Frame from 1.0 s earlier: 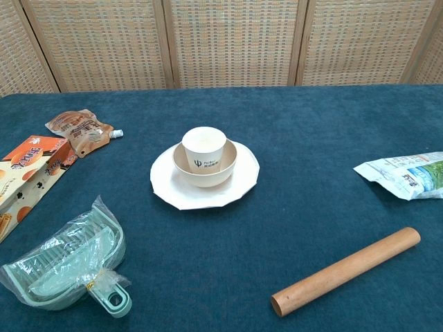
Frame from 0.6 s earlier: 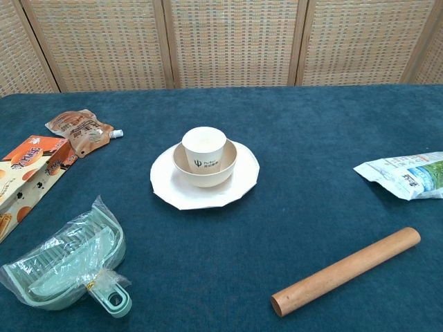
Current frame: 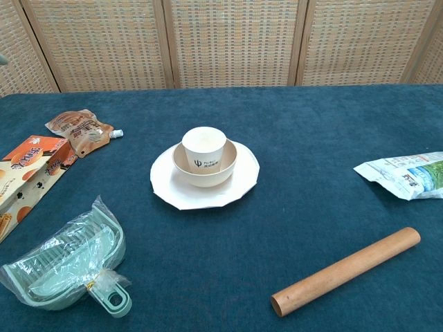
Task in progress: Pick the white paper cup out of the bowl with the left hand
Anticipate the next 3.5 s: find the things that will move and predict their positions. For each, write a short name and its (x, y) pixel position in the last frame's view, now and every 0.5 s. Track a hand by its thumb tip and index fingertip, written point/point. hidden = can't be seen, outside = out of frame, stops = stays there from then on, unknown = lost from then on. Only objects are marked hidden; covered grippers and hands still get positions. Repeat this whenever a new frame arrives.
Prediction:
white paper cup: (204, 152) (204, 152) (204, 152) (206, 154) (195, 122) (116, 128) (106, 158) (106, 165)
five-fingered robot hand: (0, 113)/(6, 62) (109, 127)/(138, 77) (171, 149)/(201, 105) (195, 156)/(213, 131) (182, 123)/(201, 97) (102, 129)/(122, 103) (89, 159)/(113, 126) (71, 165)/(109, 104)

